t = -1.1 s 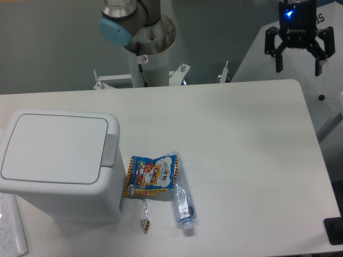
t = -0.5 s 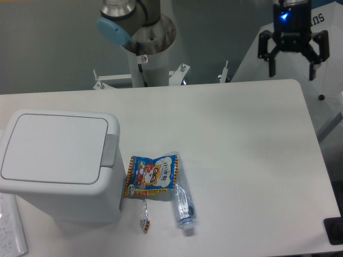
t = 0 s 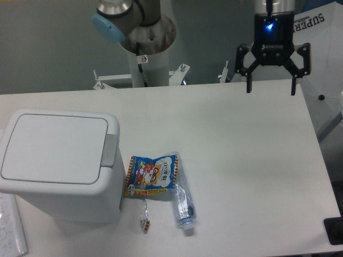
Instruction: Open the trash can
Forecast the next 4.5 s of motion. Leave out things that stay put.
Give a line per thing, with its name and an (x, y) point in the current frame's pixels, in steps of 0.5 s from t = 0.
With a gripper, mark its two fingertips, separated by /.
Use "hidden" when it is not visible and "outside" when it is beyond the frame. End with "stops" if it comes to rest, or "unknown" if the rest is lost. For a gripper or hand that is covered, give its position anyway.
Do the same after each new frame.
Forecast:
white trash can lid: (55, 149) (55, 149) (55, 149) (55, 149) (55, 149) (55, 149) (55, 149) (51, 147) (21, 132) (7, 127)
gripper: (290, 95)/(249, 93) (258, 121)/(216, 120) (214, 134)/(174, 136) (179, 148)/(142, 151) (164, 152)/(127, 154) (159, 153)/(122, 154) (154, 153)/(117, 155) stops

